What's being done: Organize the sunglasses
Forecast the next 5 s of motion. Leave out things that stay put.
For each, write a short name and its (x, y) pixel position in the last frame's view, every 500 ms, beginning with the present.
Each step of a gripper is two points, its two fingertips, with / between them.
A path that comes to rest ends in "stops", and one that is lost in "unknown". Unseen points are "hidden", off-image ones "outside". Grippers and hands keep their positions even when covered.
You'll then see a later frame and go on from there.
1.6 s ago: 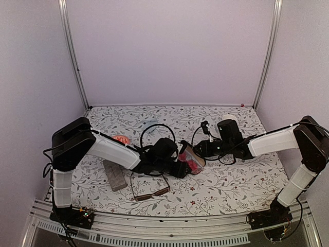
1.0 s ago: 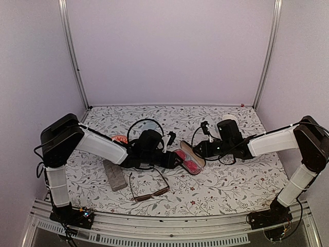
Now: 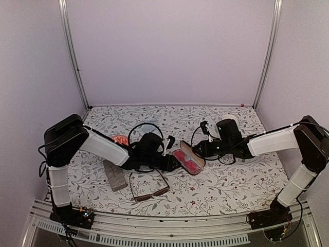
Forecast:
black glasses case: (189, 157) (188, 158) (187, 159) (187, 160) (187, 160) (186, 160) (186, 161) (185, 161) (187, 156) (193, 151) (195, 150)
robot's left gripper: (176, 164)/(180, 165) (178, 165)/(181, 165) (178, 166)/(180, 166) (178, 165)/(181, 166) (177, 166)/(180, 166) (176, 166)/(179, 166) (173, 154)/(179, 155) (145, 131)/(157, 134) (110, 148)/(127, 148) (102, 159)/(122, 158) (104, 169)/(124, 167)
robot's right gripper: (193, 150)/(196, 150) (192, 149)/(194, 149) (187, 151)/(189, 151) (186, 152)/(187, 152) (186, 154)/(188, 154) (186, 165)/(188, 164) (188, 159)/(197, 157) (187, 171)/(203, 163) (183, 164)/(194, 157) (188, 155)/(203, 149) (187, 157)/(201, 151)

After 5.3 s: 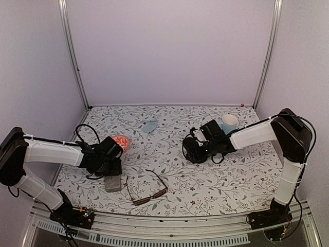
grey glasses case with green lining: (113, 175) (116, 161) (134, 143) (166, 145) (172, 149) (173, 150) (174, 150) (178, 152) (179, 153) stops
robot's left gripper: (106, 170)/(120, 169) (105, 160)/(120, 159) (132, 134)/(146, 134) (165, 143)/(177, 144) (168, 144)/(183, 146) (164, 145)/(180, 147) (168, 154)/(183, 157) (170, 157)/(185, 161) (151, 142)/(169, 146) (141, 139)/(160, 143) (133, 138)/(152, 141)
robot's right gripper: (186, 157)/(201, 151) (186, 155)/(202, 149) (187, 143)/(203, 138) (189, 151)/(206, 147) (190, 156)/(206, 152) (189, 155)/(204, 152) (188, 155)/(204, 151) (188, 155)/(204, 152) (184, 166)/(200, 163) (178, 165)/(194, 163) (172, 157)/(189, 154)

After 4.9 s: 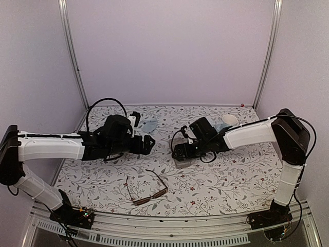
grey glasses case with green lining: (181, 153) (181, 152) (181, 151) (172, 142) (162, 134) (159, 138) (157, 142) (157, 142) (156, 143) (157, 143) (158, 145)
robot's left gripper: (135, 139)/(154, 142) (131, 139)/(150, 141) (132, 140)/(150, 142) (142, 138)/(153, 146) (152, 138)/(156, 150) (156, 140)/(155, 153) (156, 139)/(155, 150) stops
robot's right gripper: (173, 156)/(189, 153) (172, 161)/(188, 157) (178, 160)/(191, 156) (174, 146)/(183, 141) (172, 151)/(174, 144) (169, 155)/(169, 147) (168, 157)/(167, 149) (167, 158)/(167, 150) (167, 158)/(166, 150) (166, 158)/(166, 151) (164, 158)/(166, 149)

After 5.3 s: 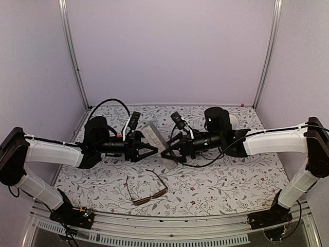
grey glasses case with green lining: (159, 146) (161, 150) (166, 150) (175, 147) (178, 146) (174, 148) (171, 150) (170, 153) (168, 157) stops
robot's left gripper: (157, 142)/(157, 150) (158, 145)/(158, 154) (158, 152)/(156, 161) (155, 160)/(155, 160) (160, 148)/(162, 154) (164, 144)/(167, 146) (167, 143)/(168, 145) (166, 147)/(167, 151) stops
robot's right gripper: (162, 156)/(164, 148) (162, 156)/(164, 149) (168, 156)/(168, 153) (181, 149)/(185, 152) (176, 150)/(180, 151) (172, 154)/(175, 154) (172, 153)/(175, 152) (179, 151)/(183, 153) (179, 149)/(184, 148) (169, 160)/(176, 154) (169, 159)/(175, 155)

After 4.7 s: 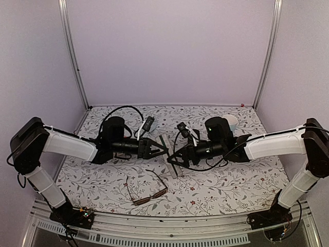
grey glasses case with green lining: (169, 156) (169, 157) (170, 159) (171, 159) (173, 157) (178, 155) (189, 149) (195, 147) (190, 161) (192, 160) (193, 160)
robot's left gripper: (165, 149)/(168, 151) (165, 149)/(166, 153) (163, 151)/(163, 156) (163, 151)/(163, 156) (166, 150)/(166, 152) (168, 151)/(168, 153) (166, 154)/(166, 157) (154, 148)/(161, 152) (146, 147)/(156, 149) stops
robot's right gripper: (168, 160)/(176, 155) (170, 160)/(175, 156) (175, 160)/(179, 158) (182, 154)/(187, 152) (182, 156)/(185, 155) (186, 155)/(187, 155) (199, 149)/(201, 148) (203, 144)/(205, 142) (197, 155)/(198, 153) (197, 152)/(199, 150) (196, 155)/(200, 147)

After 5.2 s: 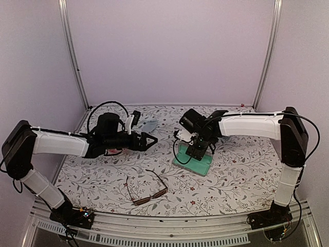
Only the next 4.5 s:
light blue cloth: (150, 126) (150, 126) (150, 126) (150, 126) (150, 130) (152, 136) (173, 147) (198, 187) (191, 189) (185, 188)
robot's left gripper: (144, 138)/(157, 140) (141, 127)/(153, 129) (140, 129)/(148, 131) (143, 129)/(146, 130) (143, 133)/(143, 133) (147, 131)/(147, 131) (170, 140)/(170, 140) (197, 179)/(197, 179) (179, 183)/(179, 183) (176, 179)/(176, 179)
robot's right gripper: (192, 156)/(199, 143) (190, 148)/(200, 135) (190, 151)/(200, 139) (190, 153)/(200, 141) (190, 153)/(200, 141) (189, 150)/(199, 139) (204, 133)/(216, 128) (217, 132)/(230, 131) (211, 155)/(223, 153) (198, 178)/(207, 177)

